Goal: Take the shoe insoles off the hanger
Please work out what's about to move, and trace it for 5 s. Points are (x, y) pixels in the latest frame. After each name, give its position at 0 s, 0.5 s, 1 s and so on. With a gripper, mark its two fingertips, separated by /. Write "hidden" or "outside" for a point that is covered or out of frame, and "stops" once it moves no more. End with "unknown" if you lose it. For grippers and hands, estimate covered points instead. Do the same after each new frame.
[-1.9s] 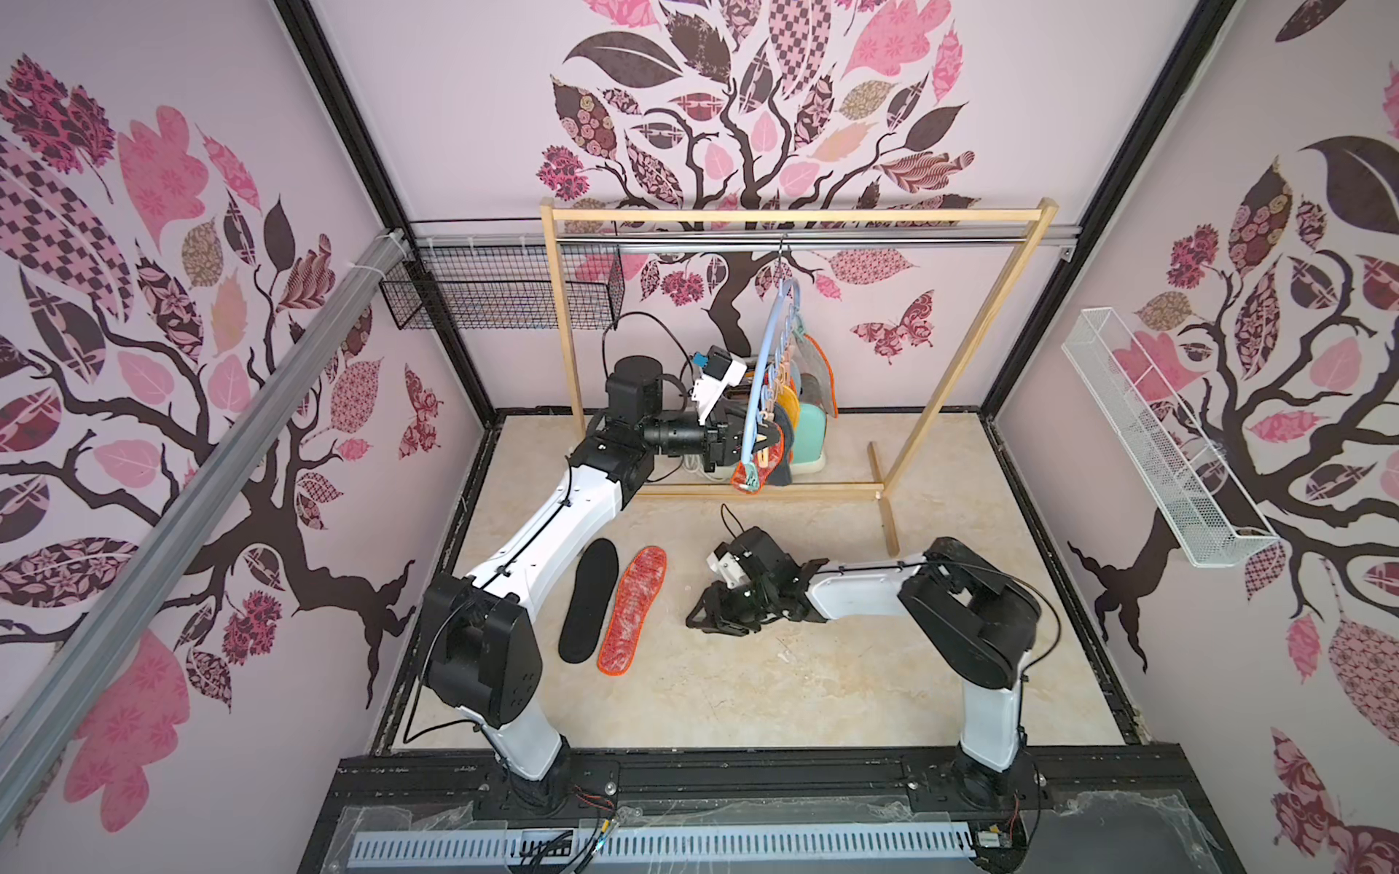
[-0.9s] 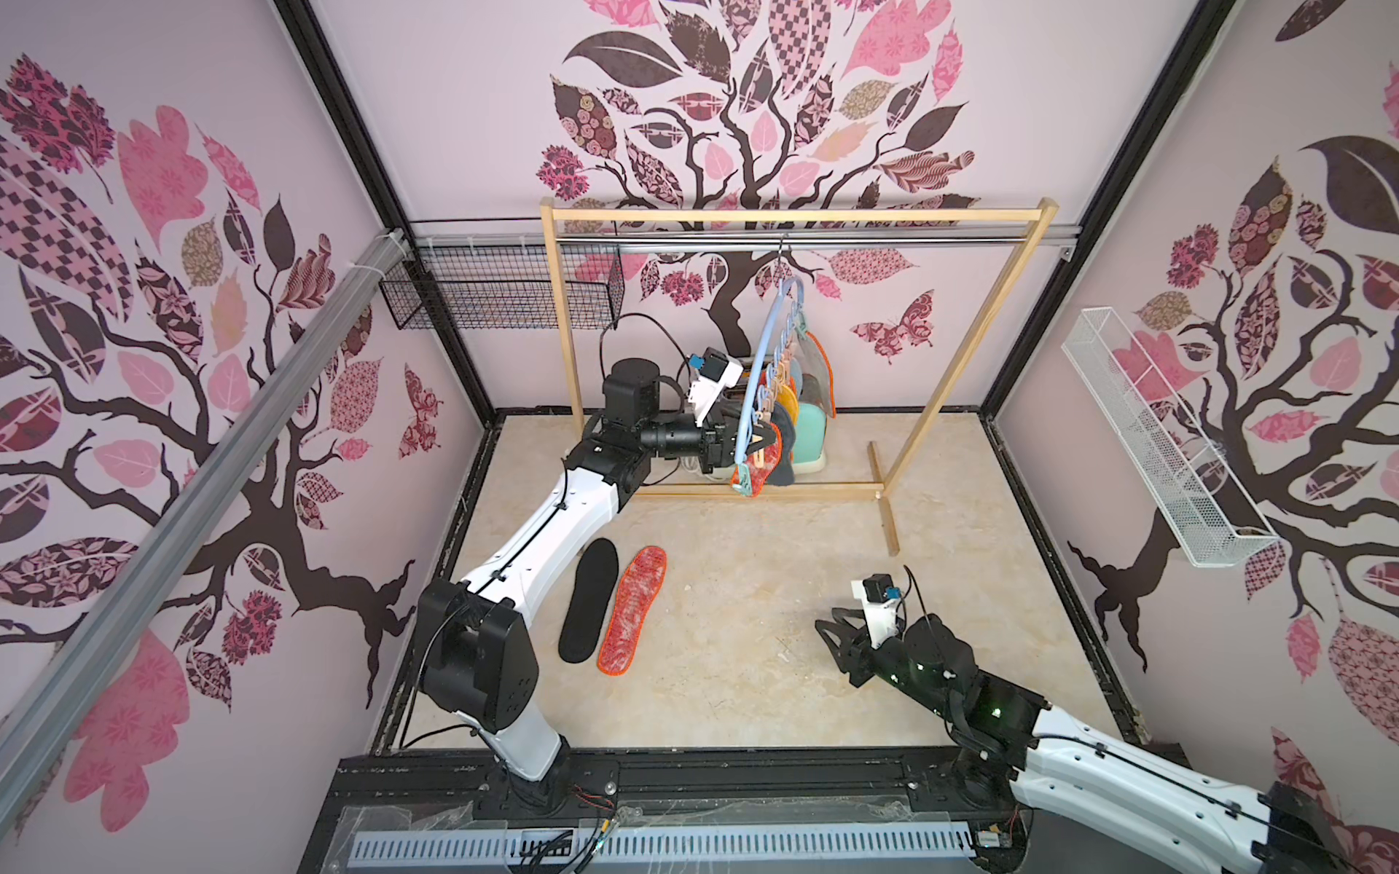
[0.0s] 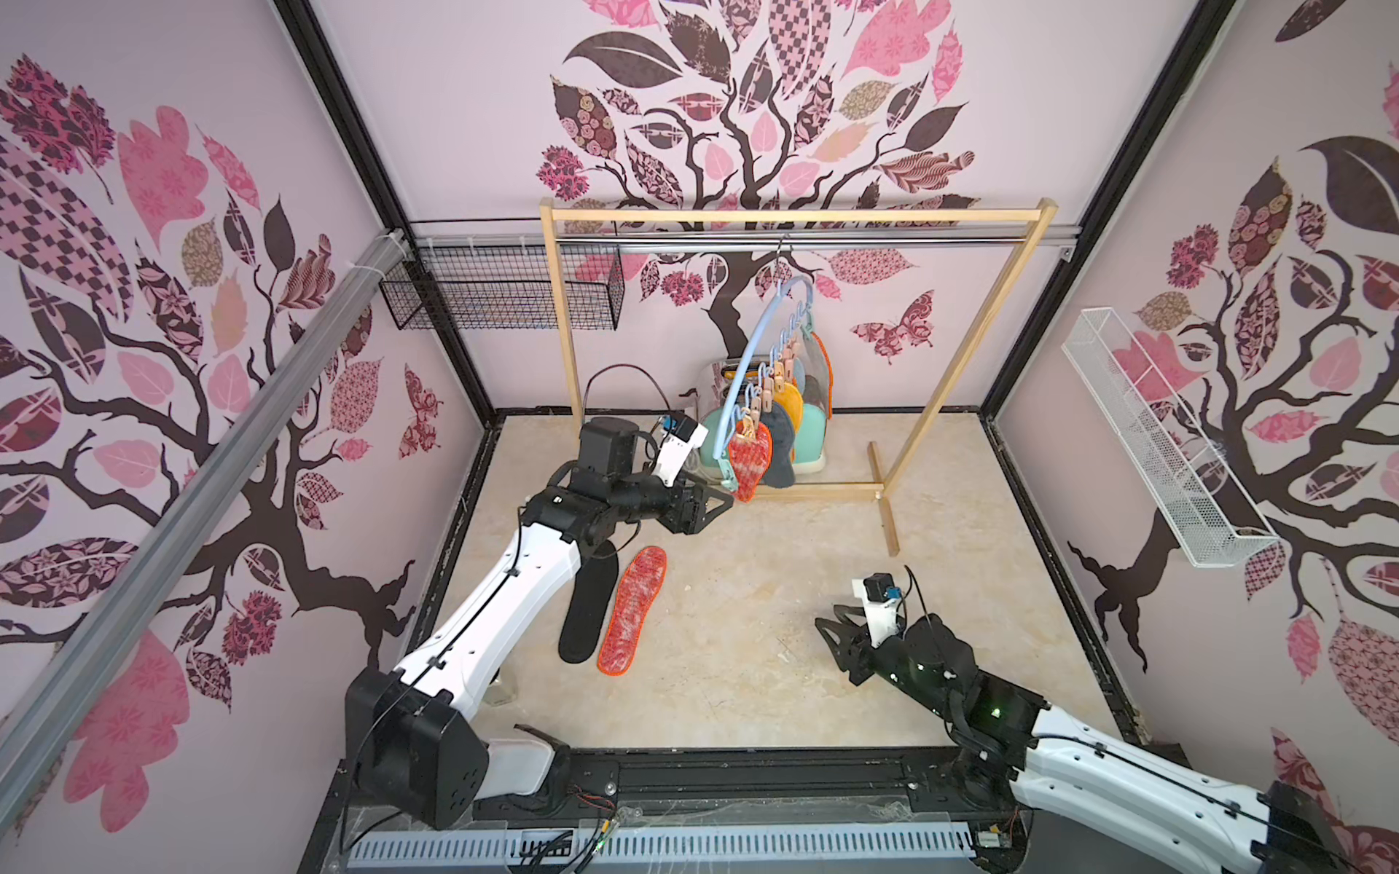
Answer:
dark blue-grey insole: (778, 444) (757, 442) stops
robot's left gripper: (708, 487)/(732, 504) (642, 558)/(674, 574) (625, 572)/(659, 586) (620, 572)/(655, 586) (619, 575)/(654, 588) (624, 577)/(658, 591) stops
robot's right gripper: (816, 622)/(833, 611) (817, 620)/(835, 609) (822, 617)/(840, 605) (822, 617)/(841, 606) (821, 619)/(842, 608) (823, 617)/(844, 605) (759, 549)/(782, 539) (715, 476)/(738, 465) (713, 464)/(733, 454) (721, 452)/(724, 451) (724, 469)/(725, 468)

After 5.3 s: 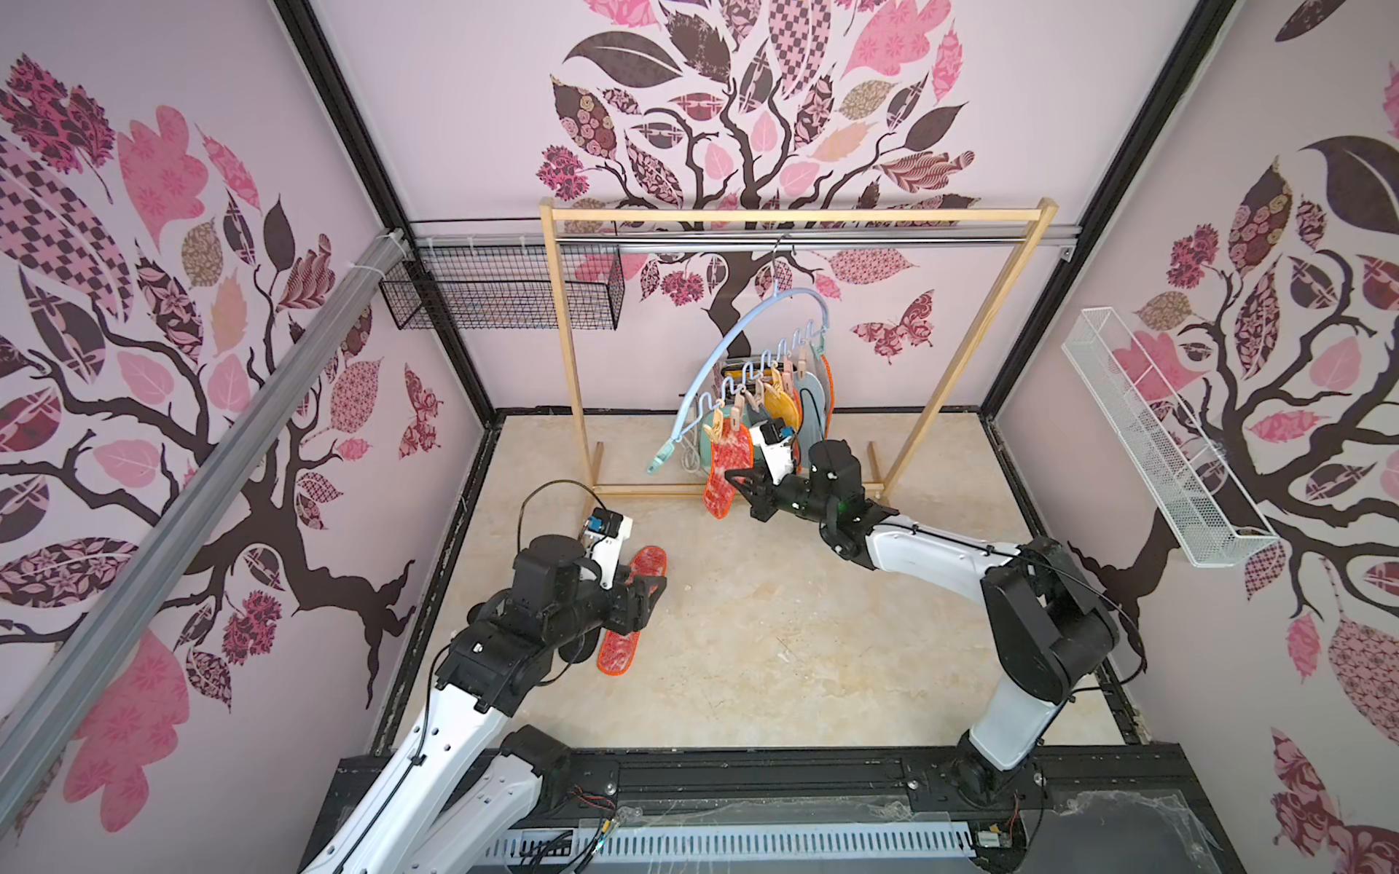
red patterned insole: (728, 465) (730, 476) (730, 484) (731, 486) (732, 487) (732, 487) (732, 487) (732, 486) (734, 505) (735, 542) (712, 605)
robot's left gripper: (634, 571)/(667, 583) (638, 474)/(669, 476) (684, 417)/(707, 423) (718, 408)/(733, 421) (741, 424)/(750, 441) (753, 410)/(759, 426) (756, 405)/(761, 423) (759, 408)/(761, 414) (756, 407)/(758, 414) (748, 404)/(751, 410) (742, 403)/(744, 409)
robot's right gripper: (727, 473)/(728, 472) (730, 481)/(731, 480) (732, 488)/(732, 487) (732, 490)/(733, 489) (732, 491)/(733, 490) (731, 489)/(732, 489) (732, 490)/(733, 489) (732, 488)/(732, 487) (733, 492)/(734, 492) (733, 547)/(734, 547) (708, 619)/(709, 620)

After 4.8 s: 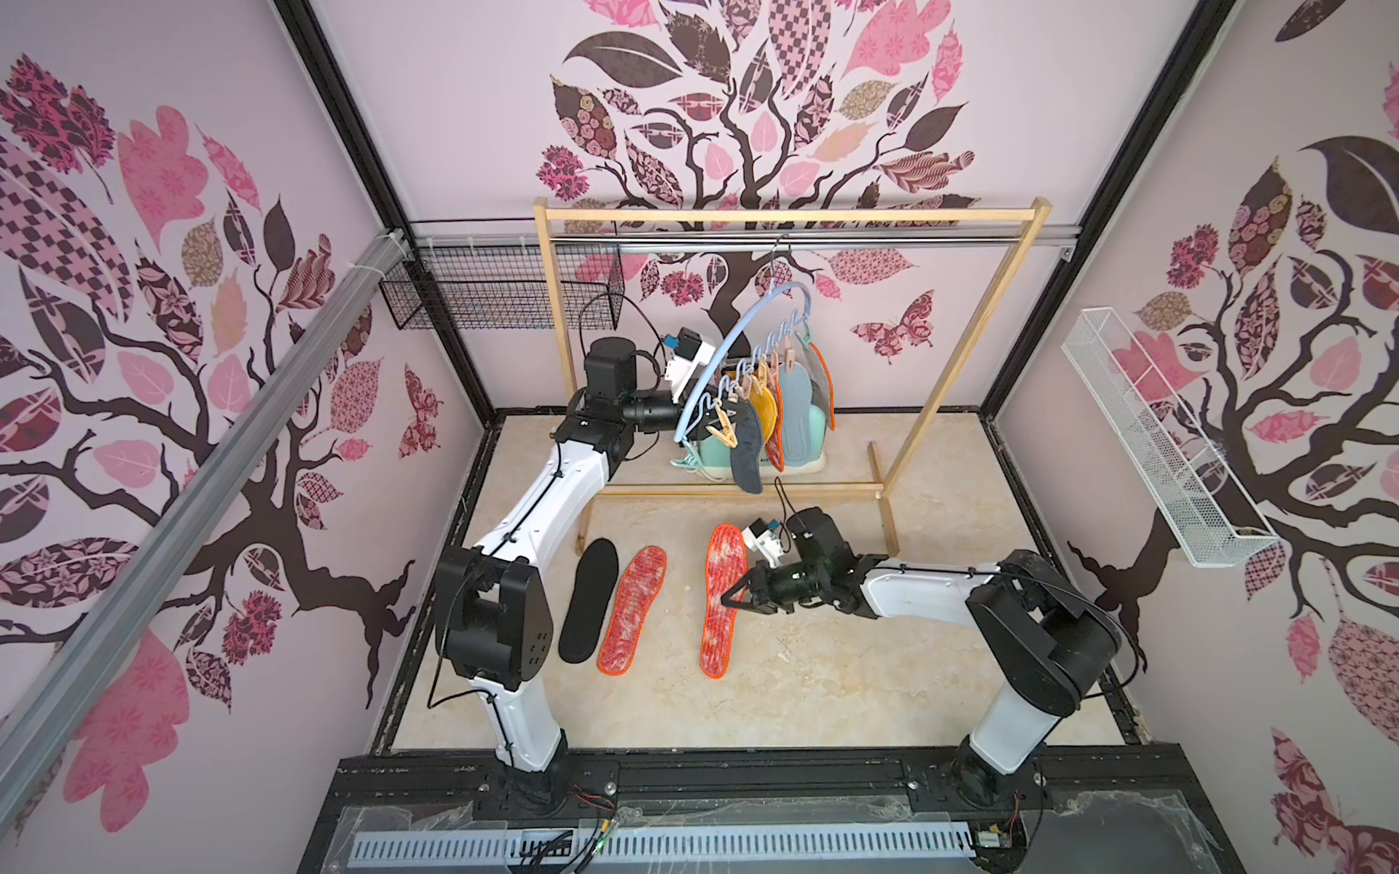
red patterned insole: (721, 599) (697, 614) (684, 615) stops
dark blue-grey insole: (745, 446) (752, 446) (752, 444) (748, 443) (743, 441) (741, 440) (742, 440) (741, 440) (755, 437) (796, 448) (724, 428)
robot's left gripper: (744, 403)/(747, 410) (740, 401)/(743, 408) (740, 402)/(743, 409) (740, 402)/(743, 408) (738, 400)/(740, 407) (736, 399)/(739, 405) (734, 399)/(737, 406) (733, 399)/(736, 405) (727, 398)/(737, 415) (704, 427)/(724, 446) (650, 476)/(681, 488)
robot's right gripper: (722, 601)/(723, 602) (699, 617)/(700, 618) (680, 613)/(685, 617) (675, 609)/(687, 615) (691, 611)/(708, 614) (694, 613)/(709, 614) (727, 593)/(740, 588) (777, 607)/(790, 598) stops

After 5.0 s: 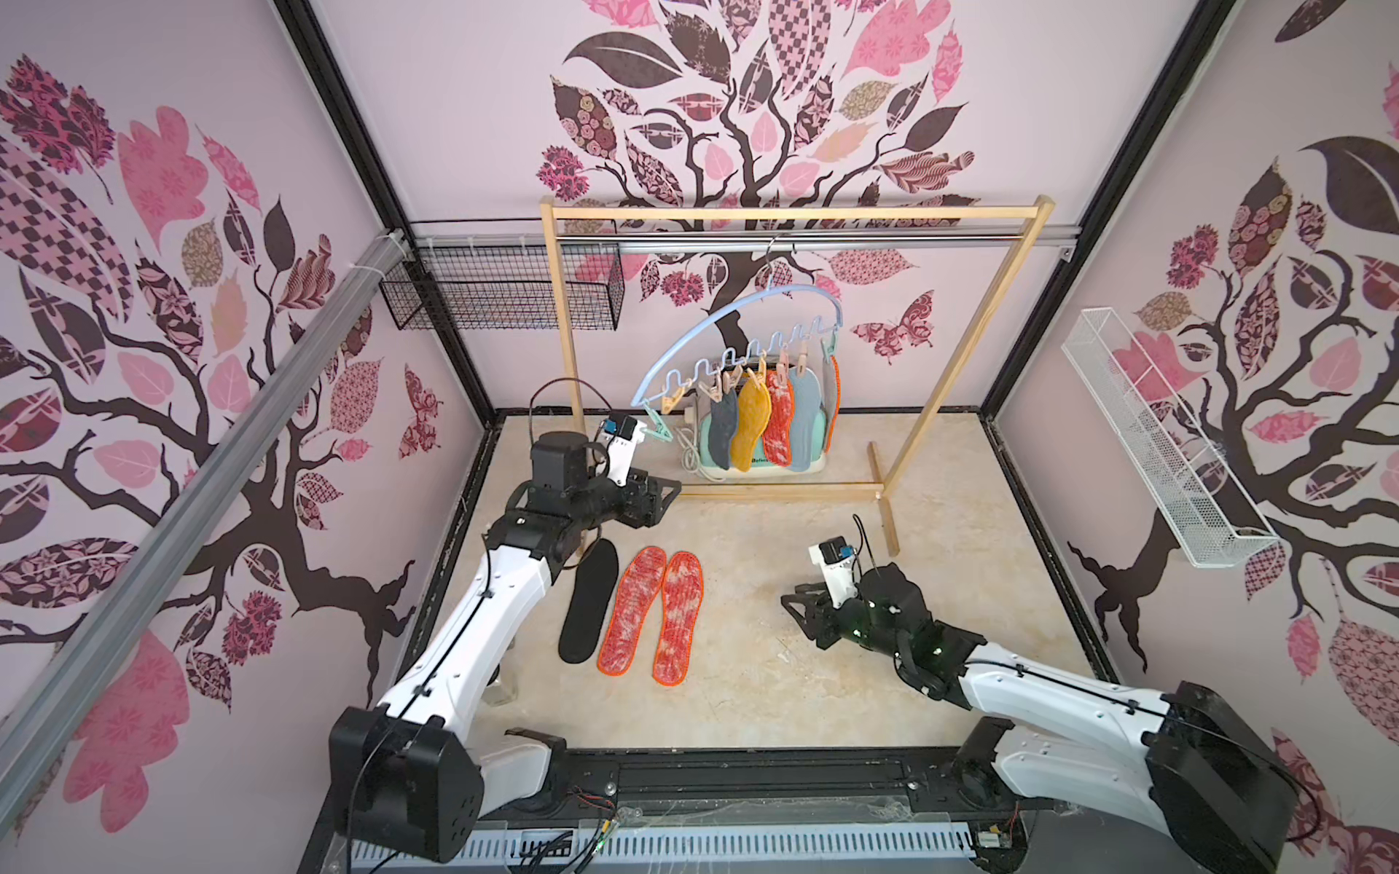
dark blue-grey insole: (724, 428) (761, 452) (748, 444) (749, 444) (743, 441) (752, 448) (746, 438) (744, 442) (743, 451) (752, 463) (765, 465)
light blue clip hanger: (741, 352) (750, 358) (753, 359) (747, 355) (743, 352) (748, 354) (746, 350) (747, 351) (749, 355) (764, 361) (806, 350)
robot's left gripper: (650, 476)/(681, 488) (616, 527)/(652, 538) (610, 562)/(647, 575) (604, 562)/(643, 574) (605, 563)/(644, 575) stops
robot's right gripper: (781, 600)/(795, 592) (782, 598)/(795, 590) (781, 600)/(795, 592) (765, 550)/(782, 542) (746, 449)/(767, 442) (731, 422)/(752, 414) (733, 431)/(750, 425) (725, 448)/(738, 443) (728, 462)/(736, 459) (739, 474)/(741, 473) (752, 478)/(753, 477)

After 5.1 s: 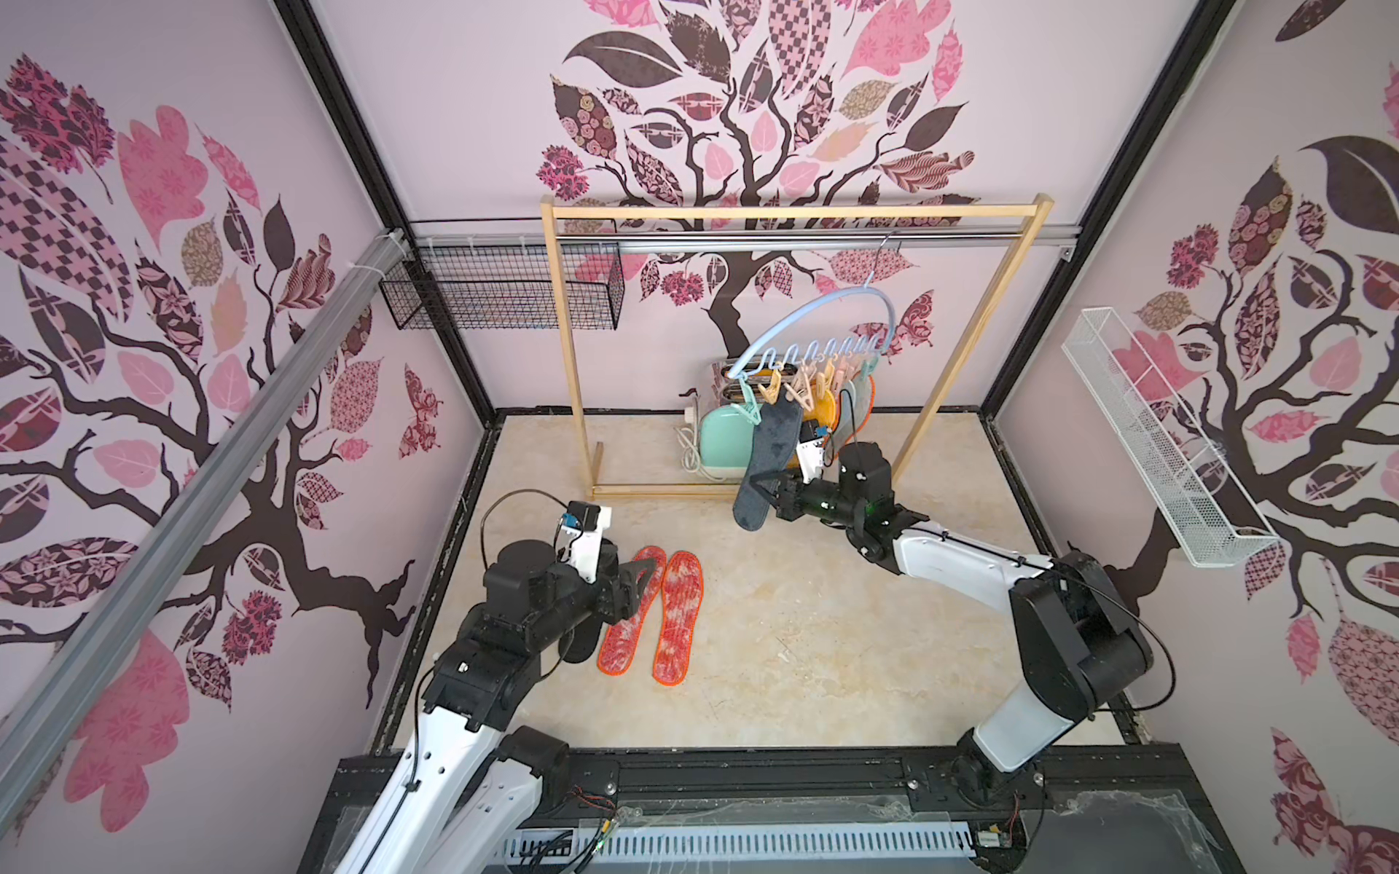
light blue clip hanger: (815, 347) (821, 345) (813, 345) (811, 345) (808, 347) (810, 346) (792, 350) stops
robot's left gripper: (622, 549)/(658, 563) (659, 463)/(691, 472) (694, 396)/(711, 401) (735, 374)/(744, 384) (772, 378)/(776, 389) (775, 387)/(778, 396) (753, 391)/(757, 400) (768, 398)/(770, 404) (776, 405)/(778, 412) (791, 396)/(792, 407) (806, 392)/(805, 403)

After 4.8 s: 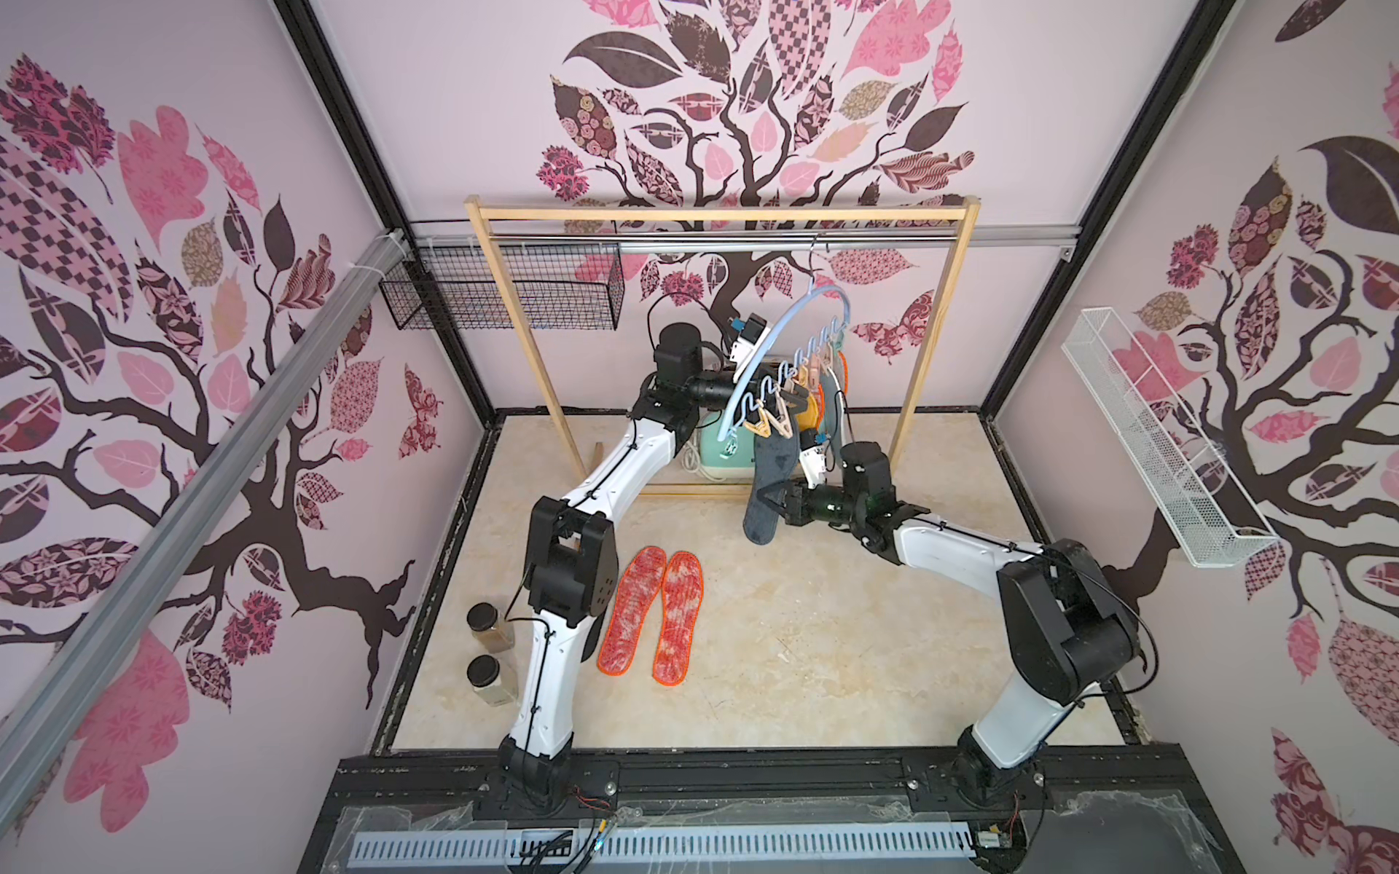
dark blue-grey insole: (772, 479) (772, 479) (773, 485) (774, 516) (759, 576) (733, 614) (723, 609) stops
robot's right gripper: (757, 494)/(758, 494) (757, 494)/(758, 494) (756, 495)/(757, 495) (763, 537)/(764, 537) (751, 611)/(752, 612) (721, 637)/(724, 639) (709, 630)/(719, 636) (723, 633)/(737, 638) (731, 637)/(743, 640) (725, 631)/(734, 634) (756, 613)/(767, 610)

